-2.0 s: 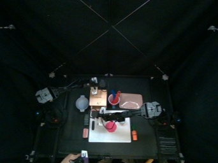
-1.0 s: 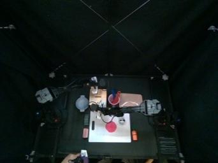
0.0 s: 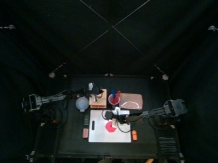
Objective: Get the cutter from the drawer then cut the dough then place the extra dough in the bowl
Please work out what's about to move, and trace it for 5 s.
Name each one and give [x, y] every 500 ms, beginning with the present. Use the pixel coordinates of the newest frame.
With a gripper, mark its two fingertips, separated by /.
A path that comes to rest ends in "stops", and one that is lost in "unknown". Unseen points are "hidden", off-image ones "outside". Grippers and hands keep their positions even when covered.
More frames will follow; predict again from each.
round metal cutter: hidden hidden [122, 121] [122, 121] hidden hidden hidden hidden hidden hidden [111, 127]
robot's left gripper: [103, 90]/[103, 91] [99, 103]/[100, 105] [98, 106]/[98, 107] [99, 106]/[99, 108] [99, 106]/[99, 108] [99, 106]/[99, 108] [98, 107]/[98, 108] [97, 107]/[98, 108] [97, 109]/[98, 111] [99, 116]/[99, 121] [103, 123]/[103, 129]
robot's right gripper: [106, 117]/[106, 116] [116, 123]/[118, 115] [122, 126]/[122, 117] [121, 125]/[121, 117] [121, 123]/[121, 117] [119, 122]/[119, 119] [110, 127]/[111, 124] [109, 129]/[109, 125] [109, 130]/[109, 123] [109, 131]/[109, 123] [114, 131]/[114, 123]

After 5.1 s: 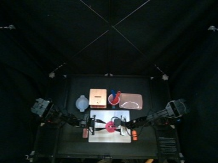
robot's left gripper: [104, 123]/[103, 130] [106, 123]/[105, 130] [107, 120]/[106, 128] [108, 119]/[108, 127] [109, 118]/[108, 126] [109, 118]/[109, 126] [110, 118]/[109, 125] [110, 117]/[109, 125] [109, 117]/[109, 125] [107, 117]/[106, 125] [106, 118]/[106, 125]
robot's right gripper: [114, 131]/[114, 123] [115, 129]/[115, 121] [117, 128]/[116, 120] [117, 133]/[115, 125] [124, 131]/[122, 123] [122, 115]/[122, 107] [127, 113]/[130, 108] [121, 113]/[122, 104] [120, 125]/[119, 120] [116, 127]/[115, 123] [115, 123]/[115, 118]

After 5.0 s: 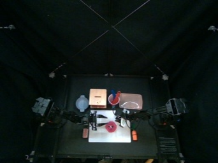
robot's left gripper: [106, 118]/[106, 125] [106, 118]/[106, 126] [107, 118]/[107, 126] [108, 118]/[108, 126] [108, 120]/[108, 128] [106, 123]/[106, 131] [107, 123]/[107, 130] [108, 122]/[108, 130] [108, 125]/[108, 129] stops
robot's right gripper: [115, 123]/[115, 118] [115, 127]/[115, 122] [112, 126]/[111, 119] [117, 124]/[116, 117] [114, 129]/[114, 122] [113, 131]/[113, 124] [113, 132]/[113, 125] [113, 132]/[113, 126] [113, 131]/[113, 127] stops

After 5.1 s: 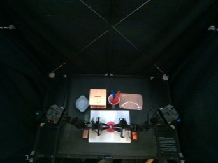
robot's left gripper: [108, 125]/[108, 129] [108, 126]/[108, 129] [108, 127]/[107, 130] [108, 127]/[107, 130] [107, 127]/[107, 130] [107, 127]/[107, 131] [107, 127]/[107, 130] [107, 127]/[107, 130] [107, 127]/[107, 131] [108, 128]/[107, 135] [108, 125]/[107, 131]

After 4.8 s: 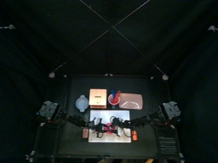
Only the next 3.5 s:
round metal cutter: [110, 128] [110, 127] [110, 128] [110, 128] hidden hidden hidden [115, 126]
robot's left gripper: [109, 127]/[107, 133] [106, 124]/[105, 130] [106, 126]/[105, 131] [106, 127]/[105, 131] [106, 127]/[106, 131] [106, 127]/[106, 131] [106, 128]/[106, 131] [105, 126]/[105, 129]
robot's right gripper: [112, 132]/[112, 125] [111, 132]/[111, 125] [110, 131]/[109, 124] [110, 132]/[109, 124] [109, 130]/[109, 126] [109, 130]/[109, 126] [110, 129]/[110, 125] [117, 126]/[116, 121]

